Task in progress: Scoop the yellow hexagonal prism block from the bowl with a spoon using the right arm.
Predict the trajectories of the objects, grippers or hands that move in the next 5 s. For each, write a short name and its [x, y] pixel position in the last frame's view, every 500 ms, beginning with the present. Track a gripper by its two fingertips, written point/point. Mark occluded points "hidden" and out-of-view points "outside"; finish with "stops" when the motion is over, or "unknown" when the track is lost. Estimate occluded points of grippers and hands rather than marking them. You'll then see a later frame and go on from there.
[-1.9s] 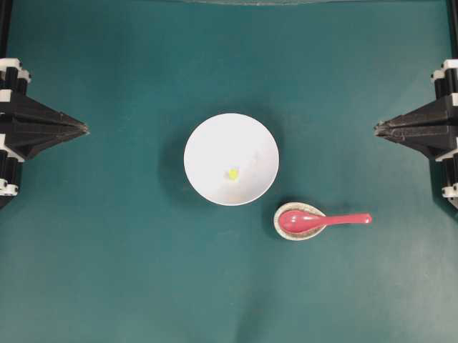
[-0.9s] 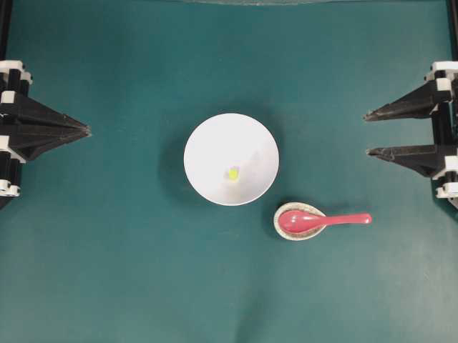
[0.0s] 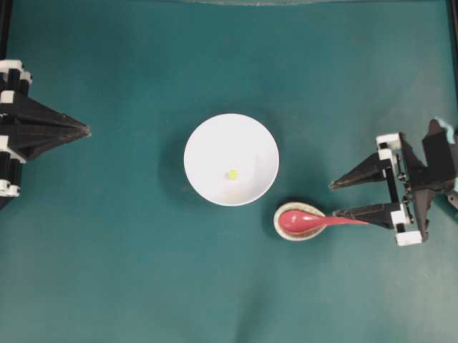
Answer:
robot's right gripper: [344, 222]/[336, 177] [341, 239]/[335, 197] [338, 239]/[334, 198] [340, 239]/[335, 199] [340, 239]/[336, 200] [340, 236]/[336, 202] [339, 232]/[336, 206] [339, 233]/[336, 206] [341, 236]/[337, 203] stops

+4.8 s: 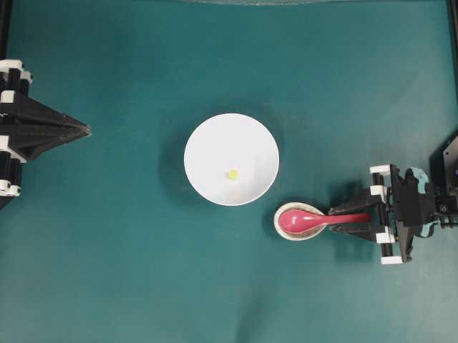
red spoon: [319, 220] [317, 222] [319, 220] [308, 192] [294, 176] [281, 165] [271, 159] [264, 163] [258, 172] [236, 163] [221, 153]
yellow hexagonal block: [233, 174] [233, 174] [233, 174] [233, 174] [233, 174] [233, 174] [233, 174] [232, 173] [231, 172] [220, 160] [222, 158]
robot's right gripper: [339, 237]/[335, 204] [338, 233]/[335, 208] [339, 235]/[336, 209] [329, 210]/[327, 182] [315, 170]/[313, 142] [302, 168]/[298, 142] [284, 161]/[280, 137] [279, 165]/[276, 141] [270, 176]/[266, 152] [249, 168]/[246, 144] [230, 159]/[229, 134]

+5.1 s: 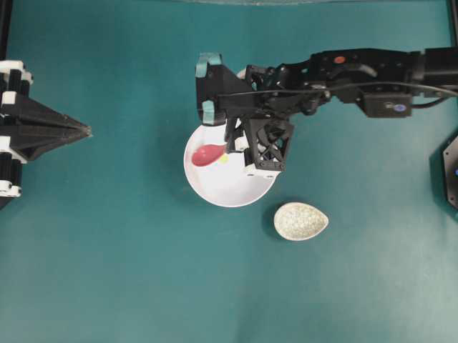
red spoon: [218, 152] [220, 138] [236, 134] [260, 138] [278, 155] [294, 182] [310, 208] [315, 216] [317, 217] [314, 222] [317, 222]
robot's right gripper: [228, 156]/[227, 131] [231, 141]/[228, 112] [253, 141]/[250, 112] [285, 149]/[282, 121] [286, 148]/[284, 121] [311, 169]/[309, 142] [335, 222]/[331, 195] [330, 224]/[327, 199] [334, 225]/[332, 200] [336, 231]/[331, 194] [332, 228]/[328, 187]

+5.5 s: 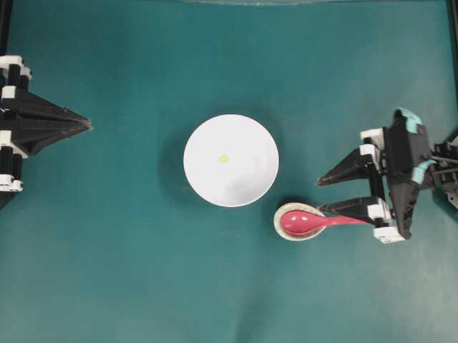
red spoon: [321, 222] [321, 222] [321, 222] [321, 222] [321, 222] [321, 222] [321, 222] [321, 222] [317, 208] [308, 174] [295, 164]
robot's left gripper: [85, 120]/[84, 129] [85, 121]/[85, 130] [95, 123]/[94, 132] stops
robot's right gripper: [326, 218]/[322, 175] [348, 219]/[344, 177] [344, 233]/[342, 193] [346, 243]/[342, 203] [346, 243]/[343, 204] [345, 242]/[341, 202] [344, 237]/[341, 203] [343, 233]/[341, 207] [343, 223]/[341, 197] [334, 188]/[333, 160] [320, 163]/[320, 136]

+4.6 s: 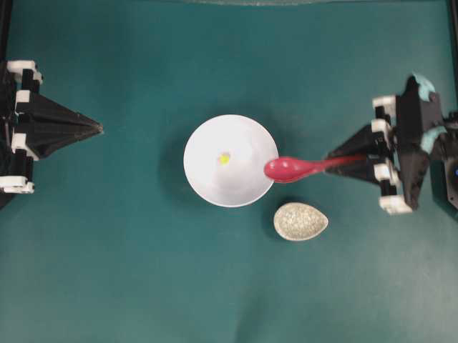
red spoon: [306, 167] [292, 163] [280, 158] [272, 154] [267, 152] [261, 153] [255, 155] [249, 155] [240, 155] [233, 156] [230, 156]
yellow hexagonal block: [223, 159] [223, 159] [223, 159] [223, 159] [223, 159] [223, 159] [223, 159] [219, 159] [212, 160] [207, 159] [203, 159]
robot's right gripper: [332, 179]/[331, 151] [314, 161]/[313, 134] [297, 165]/[295, 140] [286, 156]/[285, 131] [281, 157]/[280, 132] [274, 157]/[273, 133] [265, 156]/[265, 132] [262, 159]/[261, 135] [251, 158]/[251, 134] [245, 160]/[245, 135] [241, 159]/[242, 135]

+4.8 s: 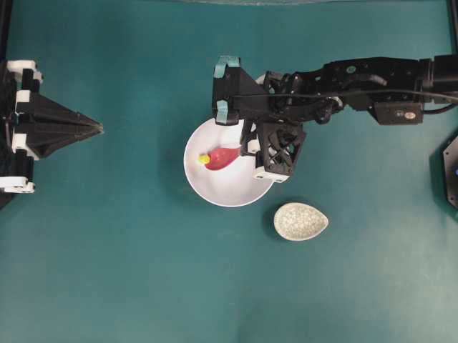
red spoon: [230, 156] [228, 157] [226, 159] [225, 159] [225, 158] [228, 156] [230, 149] [245, 140] [255, 142] [263, 142] [262, 138]
yellow hexagonal block: [204, 159] [203, 160] [201, 162] [200, 163] [200, 162] [201, 159] [202, 151] [216, 142] [226, 142] [235, 142] [233, 138]
robot's right gripper: [242, 159]/[243, 135] [238, 159]/[239, 135] [238, 162]/[239, 138] [235, 162]/[237, 138] [238, 162]/[239, 138] [240, 162]/[242, 137] [240, 153]/[243, 128] [263, 151]/[265, 125] [283, 155]/[286, 127] stops

